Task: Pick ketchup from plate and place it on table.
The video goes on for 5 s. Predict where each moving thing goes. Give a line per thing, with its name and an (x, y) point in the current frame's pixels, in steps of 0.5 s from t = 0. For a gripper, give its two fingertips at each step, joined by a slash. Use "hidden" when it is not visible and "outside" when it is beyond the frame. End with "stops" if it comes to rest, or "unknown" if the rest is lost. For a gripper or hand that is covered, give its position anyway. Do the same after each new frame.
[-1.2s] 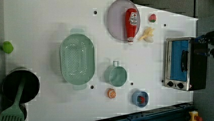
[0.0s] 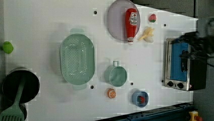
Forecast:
red ketchup bottle: (131, 25) (131, 25) (131, 25) (131, 25) (130, 24) (132, 22) (136, 22) (145, 23) (168, 30) (180, 42) (157, 58)
black robot gripper: (174, 42)/(179, 56) (148, 41)/(159, 49) (137, 35)/(148, 40) (129, 30)/(139, 34) (124, 27)/(134, 29) (125, 24)/(134, 26) (129, 23)/(138, 25) (137, 25)/(146, 26) (158, 31)/(167, 32) (170, 42)/(179, 42) (149, 59)/(157, 60)

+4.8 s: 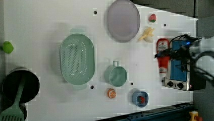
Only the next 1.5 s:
red ketchup bottle: (163, 56) (148, 62) (139, 65) (139, 65)
black robot gripper: (154, 56)/(163, 57) (140, 62)/(149, 63) (142, 61)/(152, 66) (178, 44)/(185, 57)

